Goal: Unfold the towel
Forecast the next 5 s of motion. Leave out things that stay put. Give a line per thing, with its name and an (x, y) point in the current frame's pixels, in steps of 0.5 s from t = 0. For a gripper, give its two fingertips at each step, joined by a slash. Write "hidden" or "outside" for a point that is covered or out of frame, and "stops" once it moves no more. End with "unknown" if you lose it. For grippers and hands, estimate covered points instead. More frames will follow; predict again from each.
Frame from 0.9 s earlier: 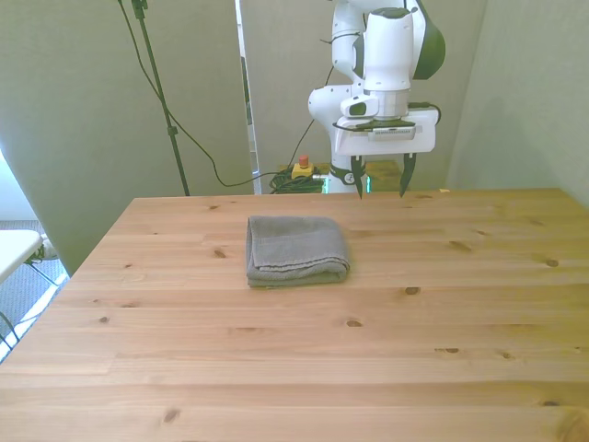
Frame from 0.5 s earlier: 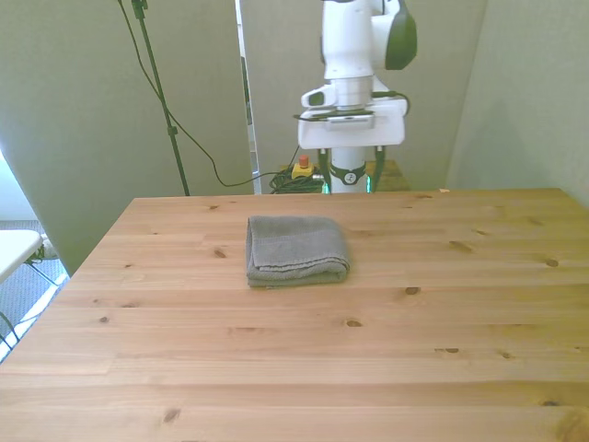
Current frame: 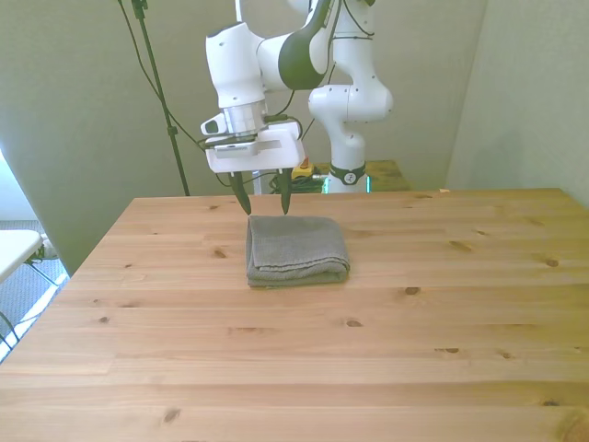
gray towel: (296, 250) (296, 250) (296, 250) (297, 250) (300, 250) (308, 250) (331, 249) (364, 260) (382, 267) stops
gripper: (251, 210)/(284, 210) (244, 221)/(276, 220) (247, 230)/(279, 228) (255, 231)/(274, 229) (283, 222)/(291, 220) (337, 212)/(337, 212) (383, 212)/(383, 212) (421, 223)/(421, 223) (452, 239)/(452, 239) (458, 230)/(461, 225) (422, 225)/(441, 212)

